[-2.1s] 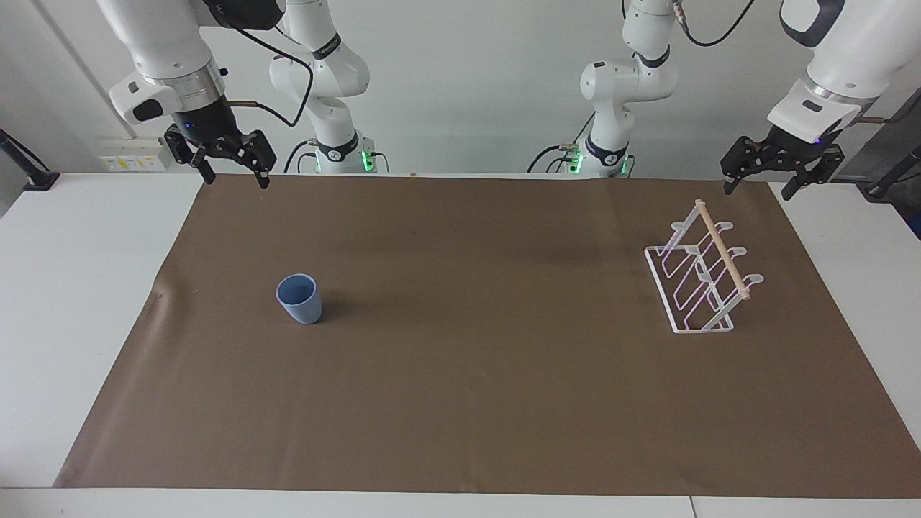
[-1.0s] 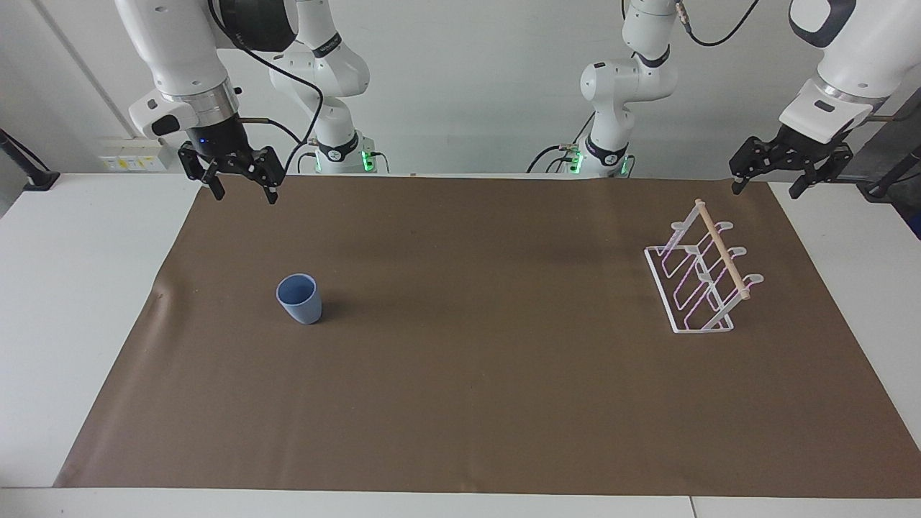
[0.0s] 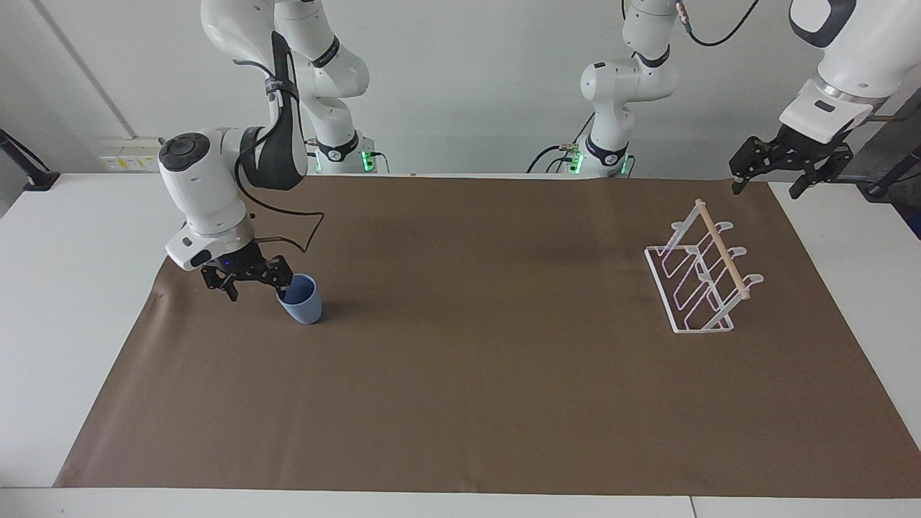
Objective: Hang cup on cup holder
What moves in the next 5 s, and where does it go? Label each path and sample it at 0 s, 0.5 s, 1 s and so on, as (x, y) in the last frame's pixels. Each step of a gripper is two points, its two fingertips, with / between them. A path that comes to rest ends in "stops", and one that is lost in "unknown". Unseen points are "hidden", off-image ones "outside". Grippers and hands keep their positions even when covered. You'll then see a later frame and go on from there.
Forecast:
blue cup: (299, 298) (299, 298) (299, 298) (297, 295) (324, 266) (380, 240) (430, 213) (469, 197) (503, 186) stops
robot's left gripper: (740, 190)/(794, 193) (740, 190)/(794, 193) (740, 190)/(794, 193) (740, 190)/(794, 193) (740, 190)/(794, 193) (740, 190)/(794, 193) (737, 183)/(790, 187) (714, 188)/(757, 184) (660, 197)/(680, 175) (616, 202)/(616, 173) (565, 194)/(557, 163)
robot's right gripper: (236, 297)/(281, 296) (251, 298)/(294, 292) (266, 299)/(286, 296) (275, 296)/(277, 295) (297, 266)/(299, 266) (352, 247)/(354, 246) (402, 225)/(403, 223) (447, 207)/(447, 206) (479, 198)/(479, 197) stops

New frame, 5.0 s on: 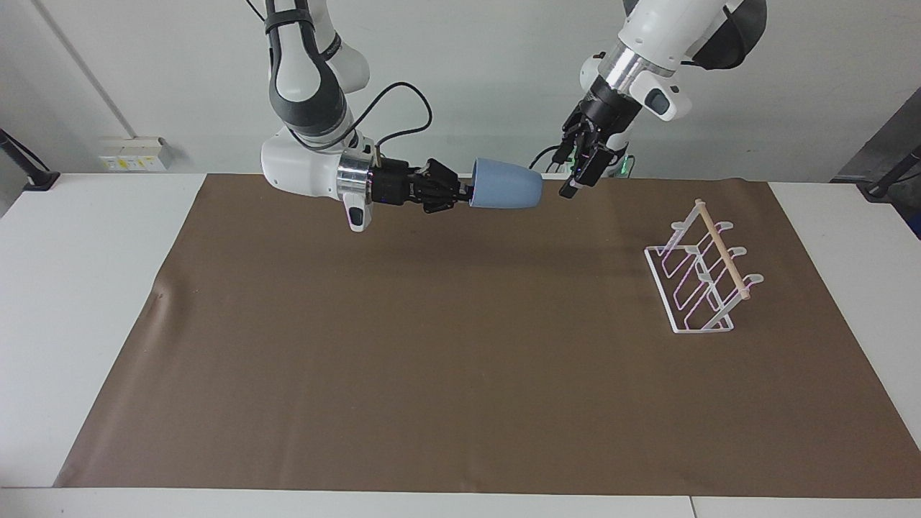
blue cup: (505, 186) (505, 186) (505, 186) (505, 184) (504, 184) (504, 185) (519, 194) (568, 219) (631, 238) (690, 243) (720, 242)
robot's left gripper: (565, 194)/(557, 163) (538, 189)/(527, 157) (505, 206)/(493, 174) (497, 210)/(487, 183) (497, 210)/(488, 183) (497, 212)/(490, 185) (524, 233)/(530, 210) (555, 236)/(580, 224) (604, 244)/(637, 239) (668, 255)/(698, 247) (702, 262)/(726, 241)
robot's right gripper: (482, 196)/(482, 195) (481, 197)/(481, 196) (481, 198)/(481, 197) (480, 197)/(480, 196) (479, 197)/(480, 195) (453, 217)/(459, 195) (364, 254)/(392, 239) (294, 262)/(338, 259) (252, 215)/(299, 218) (238, 203)/(286, 207) (238, 203)/(287, 206)

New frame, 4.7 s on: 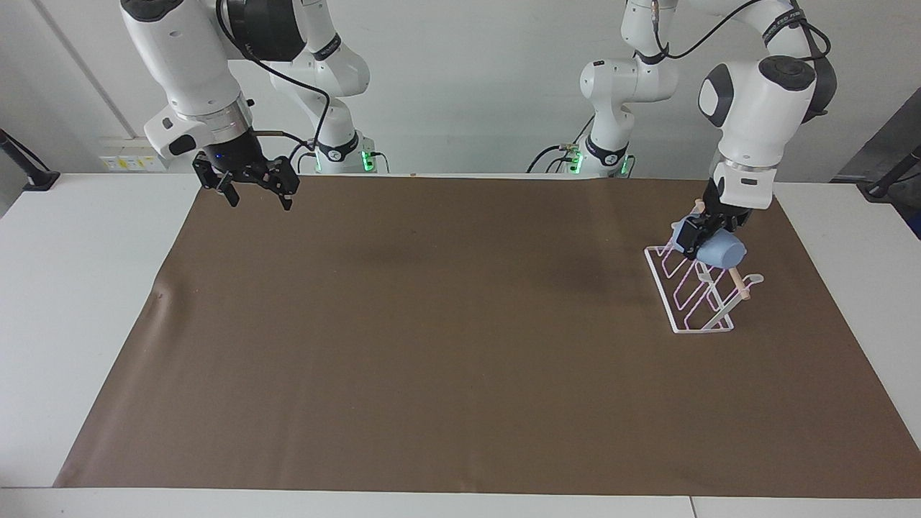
blue cup: (709, 243) (724, 242) (719, 243) (715, 245) (714, 251) (717, 257) (724, 259) (731, 265) (737, 277) (728, 273) (693, 295)
robot's left gripper: (689, 258)/(717, 245) (713, 263)/(733, 239) (720, 265)/(734, 237) (717, 268)/(730, 239) (704, 277)/(717, 249) (713, 280)/(724, 252) (719, 281)/(730, 252) (742, 297)/(751, 270) (731, 300)/(743, 273) (719, 297)/(732, 269) (712, 295)/(726, 262)

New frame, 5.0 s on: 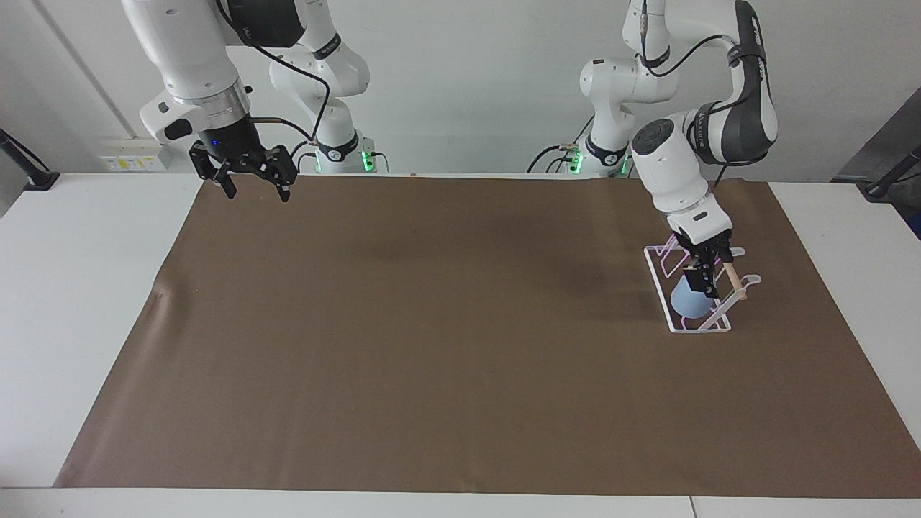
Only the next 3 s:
robot's left gripper: (712, 295)/(726, 262) (694, 283)/(703, 251) (701, 250)/(720, 221) (726, 234)/(756, 211) (753, 213)/(804, 210) (743, 204)/(794, 205) (730, 196)/(782, 199)

